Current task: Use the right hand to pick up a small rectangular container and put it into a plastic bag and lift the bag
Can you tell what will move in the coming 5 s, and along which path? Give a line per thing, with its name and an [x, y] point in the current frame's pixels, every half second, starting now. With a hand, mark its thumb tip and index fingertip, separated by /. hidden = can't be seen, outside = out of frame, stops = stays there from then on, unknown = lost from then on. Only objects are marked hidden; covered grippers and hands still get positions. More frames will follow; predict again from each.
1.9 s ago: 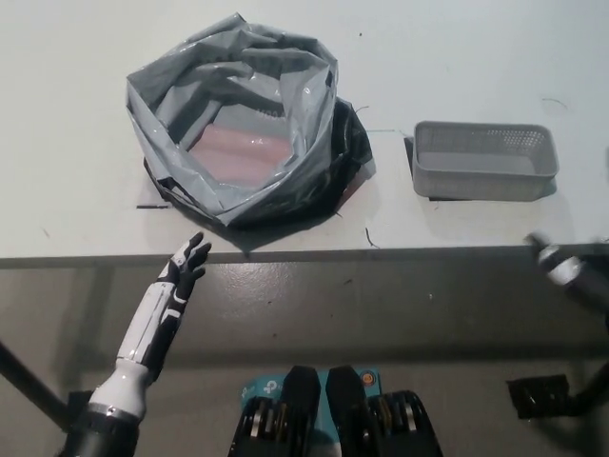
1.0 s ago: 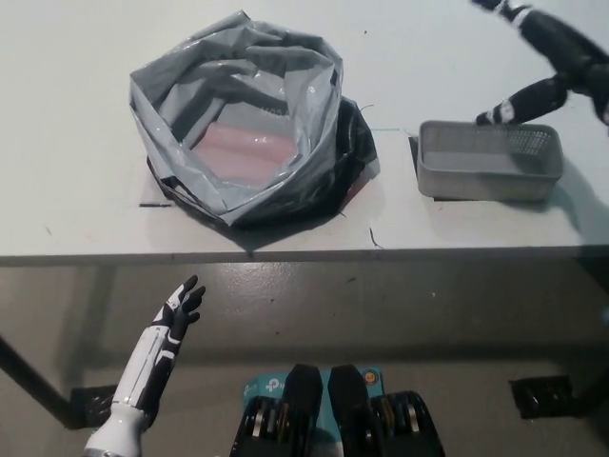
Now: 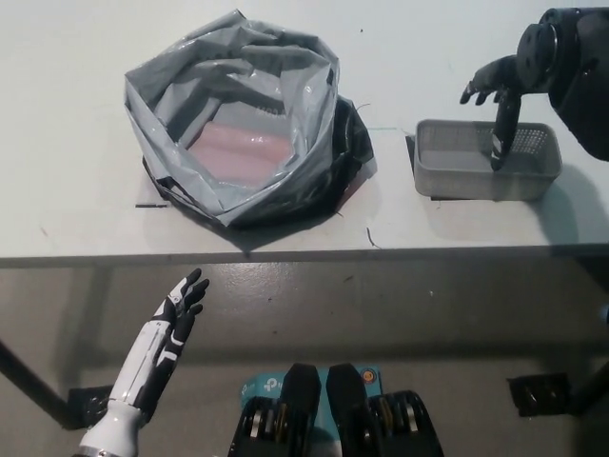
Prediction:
small grey rectangular basket: [486, 160] [486, 160] [486, 156] [482, 149] [481, 146] [471, 146] stops
left robot hand: [191, 313]/[199, 270] [195, 316]/[200, 268] [196, 318]/[200, 268] [198, 311]/[199, 261] [195, 306]/[197, 255] [193, 306]/[196, 256] [192, 308]/[194, 257] [189, 318]/[189, 266] [191, 333]/[188, 281] stops
right robot hand: [496, 168]/[462, 102] [503, 175]/[469, 112] [492, 193]/[466, 133] [477, 203]/[457, 141] [468, 199]/[444, 131] [426, 172]/[387, 105] [449, 145]/[402, 71] [483, 127]/[453, 55] [478, 173]/[459, 106] [443, 143]/[427, 74] [443, 128]/[429, 56]

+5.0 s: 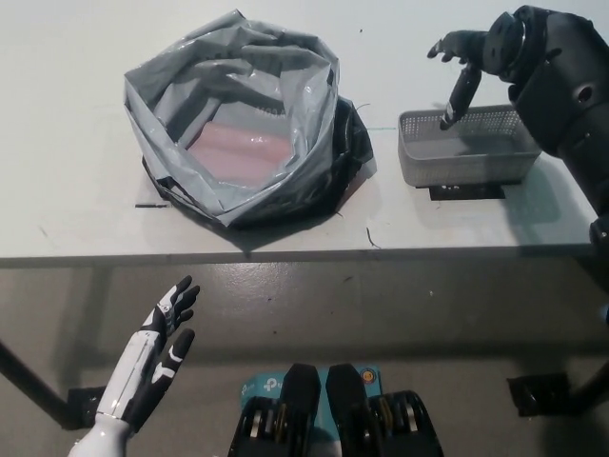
left robot hand: [190, 330]/[189, 277] [192, 330]/[189, 275] [195, 322]/[192, 266] [196, 316]/[195, 260] [196, 309]/[195, 252] [194, 308]/[195, 250] [193, 308]/[195, 250] [195, 312]/[194, 253] [195, 316]/[194, 255] stops
right robot hand: [443, 128]/[429, 56] [466, 151]/[450, 82] [465, 174]/[442, 112] [460, 178]/[437, 122] [466, 170]/[443, 111] [469, 142]/[445, 79] [470, 154]/[444, 92] [452, 185]/[427, 127] [441, 201]/[420, 145] [445, 187]/[427, 134] [433, 171]/[430, 134]

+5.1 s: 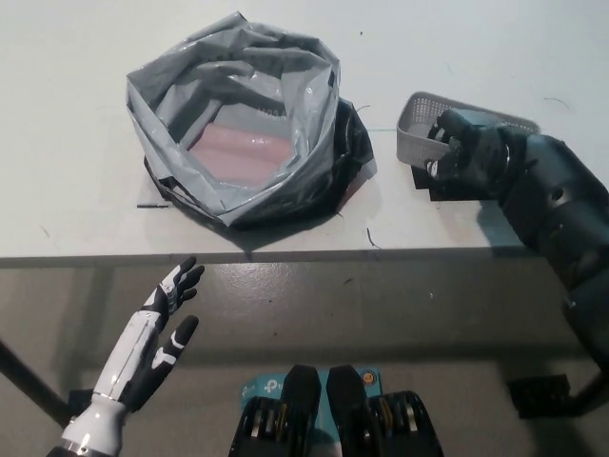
small grey rectangular basket: [467, 140] [474, 141] [476, 152] [466, 150] [455, 153] [453, 117] [432, 50] [361, 5] [218, 36] [207, 101] [215, 107]
left robot hand: [194, 318]/[194, 258] [193, 305]/[196, 243] [198, 293]/[202, 231] [196, 290]/[203, 231] [197, 293]/[205, 236] [198, 306]/[203, 250] [197, 319]/[201, 265] [197, 330]/[200, 276] [200, 340]/[202, 285] [210, 334]/[207, 276] [213, 331]/[211, 274]
right robot hand: [429, 169]/[430, 135] [436, 153]/[444, 125] [438, 136]/[452, 118] [431, 129]/[453, 114] [442, 112]/[466, 108] [455, 71]/[474, 77] [460, 10]/[475, 20] [397, 0]/[414, 0] [227, 9]/[246, 8] [196, 54]/[216, 47] [197, 66]/[218, 50]

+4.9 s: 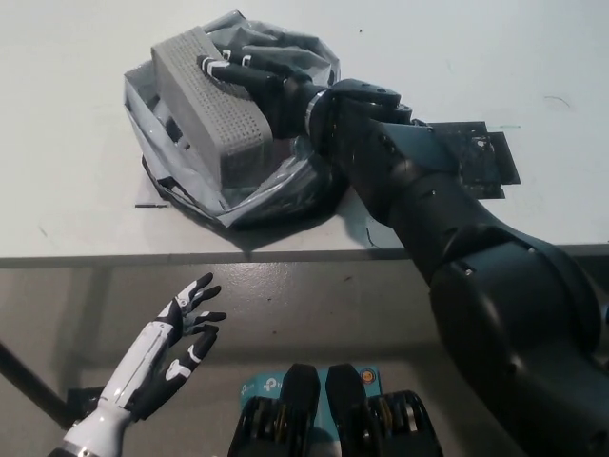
small grey rectangular basket: [211, 107] [231, 110] [213, 38] [223, 80] [229, 84] [232, 84] [231, 84] [229, 84] [229, 84] [231, 85] [226, 91]
grey and black plastic bag: [245, 124] [251, 115] [251, 115] [256, 113] [255, 115] [258, 119] [258, 119] [257, 118] [257, 118] [258, 119] [253, 125]
left robot hand: [212, 332]/[210, 275] [216, 326]/[214, 268] [217, 325]/[217, 266] [216, 325]/[216, 265] [218, 320]/[219, 258] [220, 323]/[220, 261] [222, 325]/[220, 263] [225, 326]/[220, 263] stops
right robot hand: [200, 62]/[222, 53] [185, 82]/[202, 34] [173, 51]/[195, 0] [300, 0]/[366, 0] [245, 17]/[300, 0] [296, 87]/[319, 9] [304, 100]/[334, 10] [288, 70]/[340, 6] [286, 73]/[342, 25] [291, 96]/[347, 55] [302, 94]/[339, 77]

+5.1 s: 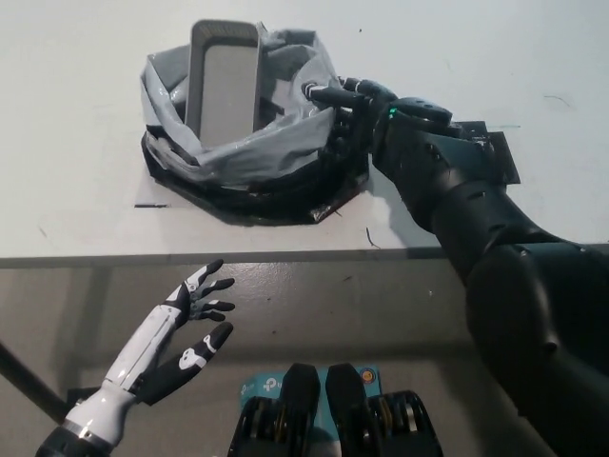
small grey rectangular basket: [224, 92] [208, 88] hidden hidden [192, 23] [122, 13] [191, 77] [241, 112] [285, 105] [275, 103] [279, 104]
grey and black plastic bag: [251, 127] [243, 107] [217, 24] hidden [240, 40] [189, 25] [234, 85] [274, 152] [312, 141] [313, 132] [317, 133]
left robot hand: [229, 325]/[222, 261] [229, 320]/[222, 256] [230, 321]/[223, 256] [232, 320]/[225, 257] [236, 318]/[228, 254] [242, 317]/[234, 253] [245, 313]/[236, 248] [245, 310]/[234, 247] [246, 311]/[236, 246] [246, 307]/[237, 242] [245, 304]/[238, 241]
right robot hand: [304, 90]/[336, 81] [290, 53]/[321, 53] [276, 0]/[304, 0] outside [278, 0]/[300, 0] outside [266, 6]/[286, 4] [256, 90]/[266, 57] [301, 103]/[304, 22] outside outside

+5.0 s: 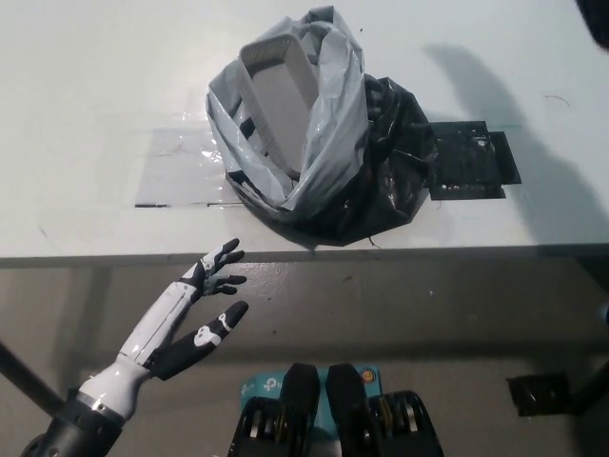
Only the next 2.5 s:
left robot hand: [245, 304]/[238, 241] [240, 271]/[239, 212] [232, 263]/[239, 209] [229, 320]/[232, 271] [217, 348]/[218, 303] [195, 323]/[198, 284]
right robot hand: outside [392, 235]/[430, 128] [398, 313]/[429, 208] [407, 414]/[441, 313] [415, 414]/[458, 318] [413, 379]/[462, 286]

